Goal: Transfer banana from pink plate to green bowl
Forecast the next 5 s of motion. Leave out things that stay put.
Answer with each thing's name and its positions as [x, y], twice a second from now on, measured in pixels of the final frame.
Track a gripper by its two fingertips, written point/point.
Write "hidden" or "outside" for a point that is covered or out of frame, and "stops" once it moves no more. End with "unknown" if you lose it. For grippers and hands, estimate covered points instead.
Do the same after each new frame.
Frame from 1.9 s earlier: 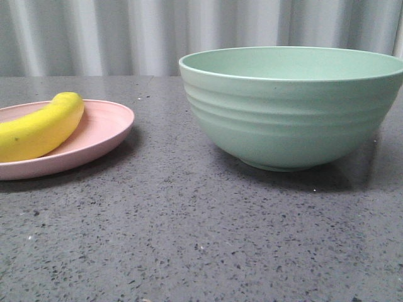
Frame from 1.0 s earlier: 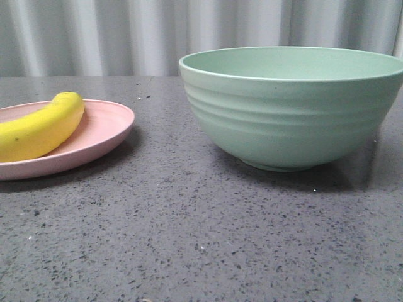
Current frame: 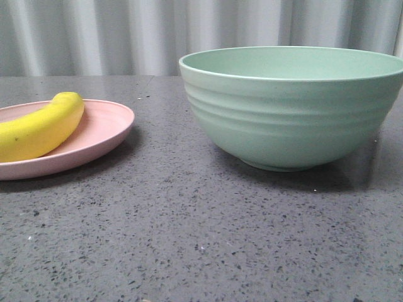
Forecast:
black robot gripper: outside outside outside outside outside outside outside [14, 123]/[0, 106] [9, 144]/[0, 122] [8, 157]/[0, 133] [9, 157]/[0, 139]

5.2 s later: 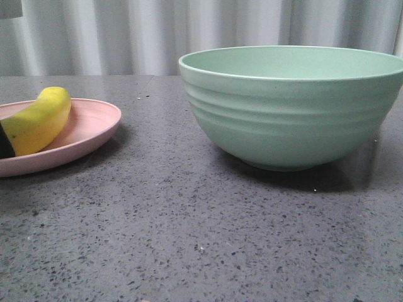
yellow banana: [18, 130] [31, 63] [53, 11] [111, 17] [169, 23] [215, 35] [261, 48] [298, 61] [297, 75] [296, 86] [296, 86]
black robot gripper: [9, 156]/[0, 142] [41, 83]/[23, 73] [79, 25]/[55, 20] [145, 30]/[123, 24] [212, 35]/[192, 28] outside outside outside outside outside outside

